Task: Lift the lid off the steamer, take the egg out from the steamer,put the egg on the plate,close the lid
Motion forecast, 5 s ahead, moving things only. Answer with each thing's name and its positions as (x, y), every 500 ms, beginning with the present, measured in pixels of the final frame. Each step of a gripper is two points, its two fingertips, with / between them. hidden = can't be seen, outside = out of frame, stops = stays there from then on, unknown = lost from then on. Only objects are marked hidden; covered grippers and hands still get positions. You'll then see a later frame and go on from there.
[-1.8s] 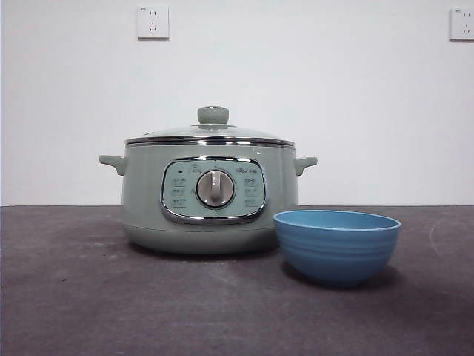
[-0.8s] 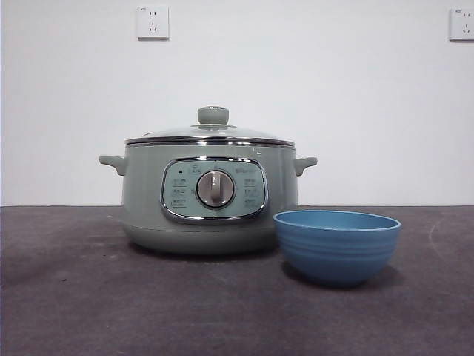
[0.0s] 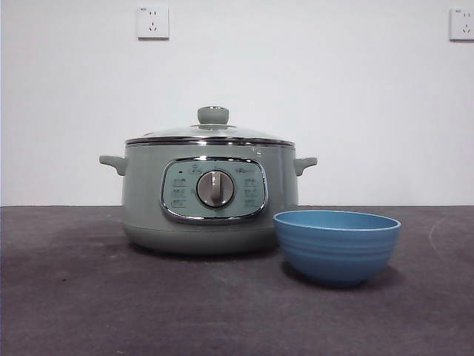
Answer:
glass lid with green knob: (210, 131) (210, 131) (210, 131) (210, 131) (210, 131) (210, 131) (209, 128) (200, 116) (167, 28) hidden hidden
left gripper: outside outside outside (163, 46)/(207, 33) (194, 100)/(235, 89) (202, 121)/(238, 116) (205, 120)/(235, 120) (195, 102)/(228, 102) (159, 16)/(198, 14) outside outside
right gripper: outside outside outside outside outside outside outside outside outside (236, 44)/(288, 81) (186, 136)/(238, 149)

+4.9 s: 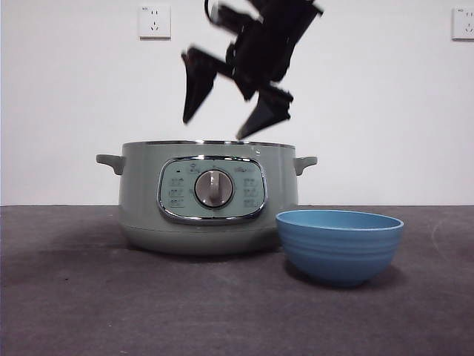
glass lid with green knob: hidden hidden hidden hidden hidden hidden hidden hidden hidden (130, 10) (180, 67)
brown egg: hidden hidden hidden hidden (306, 13) (345, 96) (335, 216) hidden (326, 244) hidden hidden
right gripper: (185, 122)/(238, 138) (185, 173)/(234, 181) (176, 191)/(219, 199) (196, 167)/(220, 173) (285, 14)/(314, 25) (315, 107)/(351, 116) (302, 230)/(338, 237) (298, 244)/(341, 252) (289, 174)/(337, 182) outside outside

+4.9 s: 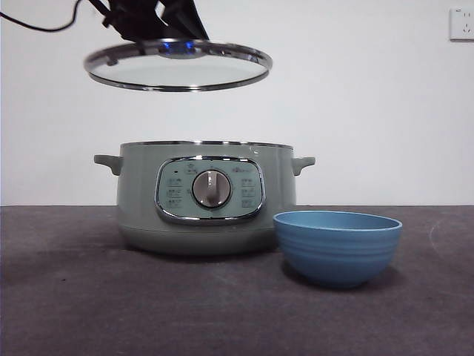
glass lid with green knob: (179, 62) (194, 99) (205, 121) (211, 126) (209, 128) stops
left gripper: (173, 44)/(208, 42) (189, 84)/(222, 82) (200, 109)/(231, 108) (207, 119)/(237, 118) (204, 121)/(234, 121) (202, 123)/(233, 123) (200, 124)/(236, 124) (186, 105)/(231, 98) (168, 53)/(215, 40) outside outside

